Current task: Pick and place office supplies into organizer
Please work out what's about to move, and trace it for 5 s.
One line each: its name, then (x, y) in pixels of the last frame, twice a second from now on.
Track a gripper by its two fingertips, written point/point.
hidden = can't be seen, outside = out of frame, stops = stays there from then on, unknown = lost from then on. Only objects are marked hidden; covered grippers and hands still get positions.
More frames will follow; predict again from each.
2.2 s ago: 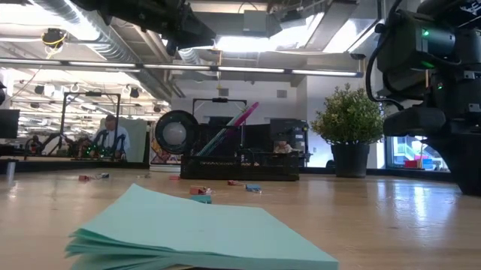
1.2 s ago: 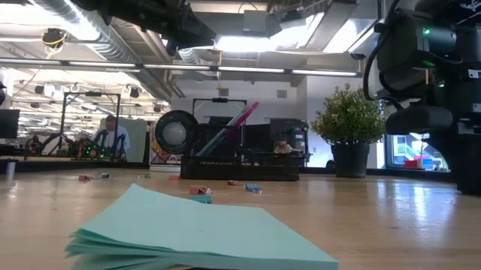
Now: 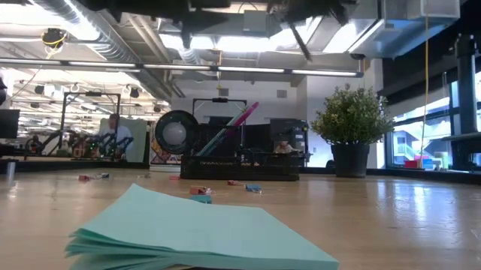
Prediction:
black pen: (297, 36) (274, 12) (265, 12) (256, 13) (253, 15) (253, 16) (254, 16) (248, 31) (233, 69) (220, 102) (217, 120)
robot's left gripper: (229, 17)/(230, 6) (254, 1)/outside (254, 9)/outside (254, 13)/(254, 3) (253, 3)/outside outside outside (253, 6)/(254, 2) (242, 58)/(243, 55) (229, 85)/(230, 83) (227, 113)/(228, 112)
robot's right gripper: (286, 20)/(289, 23) outside outside outside outside outside outside outside (293, 2)/(298, 17) (296, 21)/(301, 34) (295, 29)/(302, 42)

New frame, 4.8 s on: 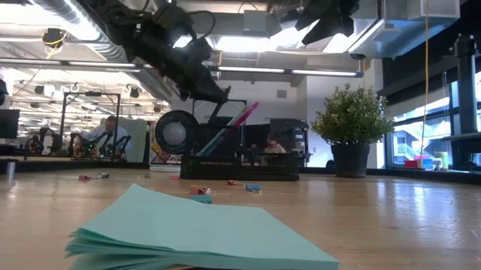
black pen: (216, 113) (218, 128) (217, 137) stops
robot's left gripper: (225, 101)/(226, 100) (229, 118)/(230, 117) (228, 119)/(230, 117) (226, 102)/(229, 99) (214, 55)/(213, 48) (208, 16)/(202, 6) outside outside (29, 37)/outside outside outside
robot's right gripper: (297, 30)/(303, 42) (295, 32)/(302, 44) (295, 33)/(302, 45) (295, 33)/(302, 45) (295, 33)/(302, 45) (294, 36)/(301, 48) (304, 48)/(309, 57) stops

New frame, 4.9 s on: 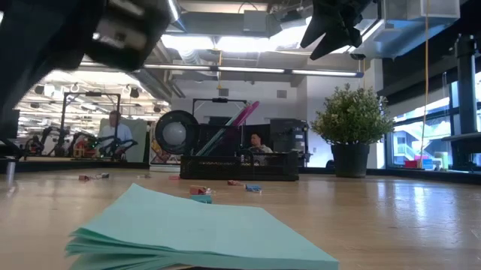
purple pen: hidden hidden hidden hidden hidden hidden (161, 86) (203, 101) (209, 114) (216, 127) (220, 136)
robot's left gripper: outside outside outside outside outside (26, 191)/outside (185, 58)/(179, 55) (210, 102)/(210, 104) (217, 128)/(218, 129) (217, 143)/(218, 145) (214, 152)/(215, 155)

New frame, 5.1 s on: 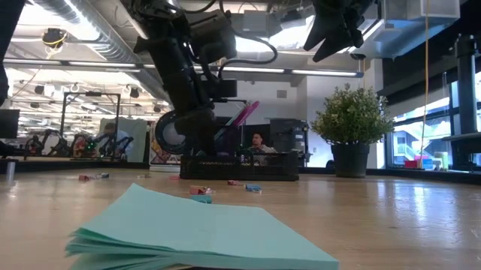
mint green sticky note pad: (201, 235) (201, 235) (201, 235) (201, 235) (201, 235) (213, 239) (227, 243) (243, 245) (262, 235) (273, 228) (280, 222)
robot's left gripper: (214, 152)/(215, 155) (215, 145)/(216, 148) (240, 40)/(237, 27) outside (169, 55)/(153, 37) (167, 139)/(158, 134) (161, 159)/(151, 156) (158, 234)/(147, 237) (196, 225)/(191, 227) (207, 222)/(203, 224) (228, 213)/(227, 214)
robot's right gripper: (306, 50)/(314, 61) (306, 51)/(314, 61) (307, 49)/(315, 60) (311, 16)/(312, 36) (309, 15)/(307, 37) (302, 28)/(302, 49) (287, 22)/(289, 47) (316, 34)/(307, 52) outside/(342, 16) (385, 150)/(310, 122) (388, 195)/(310, 154)

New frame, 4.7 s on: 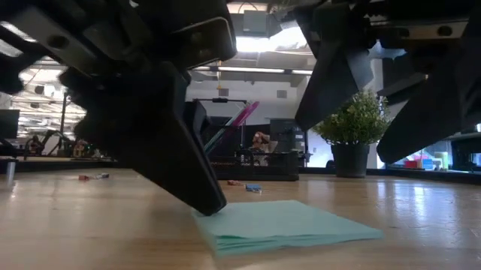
mint green sticky note pad: (275, 227) (284, 219) (290, 213) (286, 208) (276, 201) (273, 197) (271, 193) (270, 191) (272, 193) (275, 201) (275, 208)
robot's left gripper: (212, 220)/(209, 222) (238, 207)/(237, 208) (244, 205)/(245, 204) (224, 218)/(223, 219) (229, 215)/(228, 214) (228, 217)/(228, 217) (217, 223)/(217, 223) (217, 224)/(217, 224) (223, 220)/(223, 221) stops
robot's right gripper: (383, 149)/(308, 121) (355, 212)/(296, 168) (329, 239)/(286, 189) (321, 231)/(282, 183) (294, 211)/(268, 168) (294, 214)/(270, 176) (293, 211)/(275, 186) (296, 215)/(277, 189) (300, 217)/(278, 191) (287, 201)/(265, 176) (289, 210)/(266, 185)

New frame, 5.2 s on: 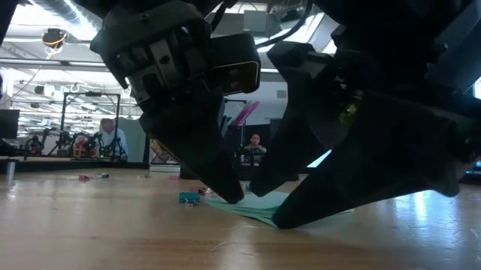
mint green sticky note pad: (274, 208) (271, 195) (268, 196) (266, 196) (264, 197) (261, 198) (253, 200) (262, 186) (283, 123) (292, 57) (307, 95)
robot's left gripper: (224, 220)/(224, 220) (226, 219)/(226, 219) (229, 217)/(229, 217) (236, 212)/(236, 212) (246, 206)/(246, 206) (243, 206)/(243, 205) (240, 206)/(240, 206) (255, 162)/(255, 157) outside outside outside
robot's right gripper: (282, 226)/(262, 197) (289, 219)/(273, 192) (292, 207)/(284, 193) (286, 206)/(279, 191) (278, 203)/(272, 189) (288, 206)/(281, 194) (286, 201)/(286, 201) (292, 187)/(291, 186) (298, 84)/(298, 84) (305, 38)/(305, 38) (313, 80)/(313, 80)

